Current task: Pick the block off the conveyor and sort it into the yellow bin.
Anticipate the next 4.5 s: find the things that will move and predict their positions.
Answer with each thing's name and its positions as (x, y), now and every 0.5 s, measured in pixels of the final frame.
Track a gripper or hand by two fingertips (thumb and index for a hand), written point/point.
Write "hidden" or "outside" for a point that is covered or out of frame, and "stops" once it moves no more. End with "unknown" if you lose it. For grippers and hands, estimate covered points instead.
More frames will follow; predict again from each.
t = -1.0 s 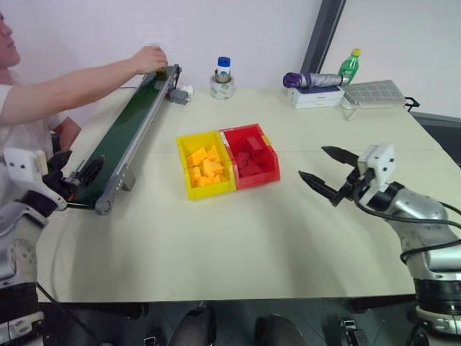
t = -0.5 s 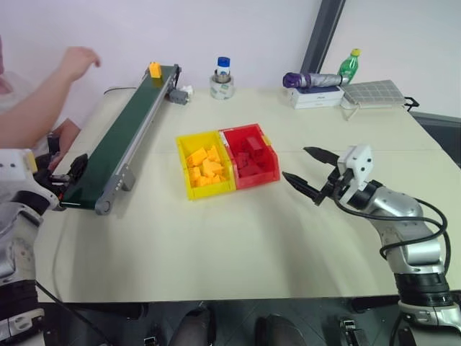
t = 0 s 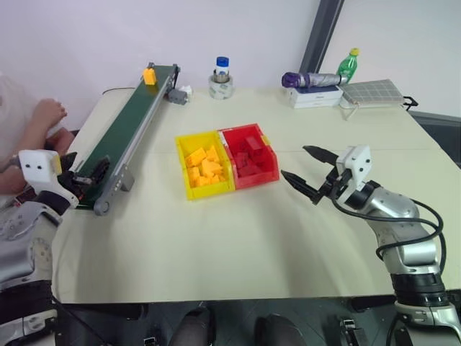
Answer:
yellow block: (149, 76) (145, 84) (140, 92) (135, 100) (128, 110) (117, 122) (109, 134) (124, 140) (191, 145) (197, 156)
left gripper: (76, 152)/(108, 159) (94, 148)/(124, 156) (89, 146)/(120, 155) (29, 165)/(70, 164) (48, 162)/(86, 164) (88, 132)/(117, 134) (91, 133)/(119, 135) (114, 135)/(132, 136) (181, 134)/(201, 140) (181, 128)/(207, 136)
right gripper: (303, 146)/(281, 170) (302, 146)/(280, 169) (300, 144)/(279, 169) (299, 142)/(279, 167) (298, 141)/(277, 167) (293, 143)/(273, 169) (295, 146)/(274, 170) stops
human hand: (60, 107)/(66, 112) (63, 114)/(71, 120) (65, 118)/(74, 122) (66, 118)/(75, 122) (64, 119)/(74, 123) outside outside outside (63, 120)/(72, 123) (61, 120)/(71, 124)

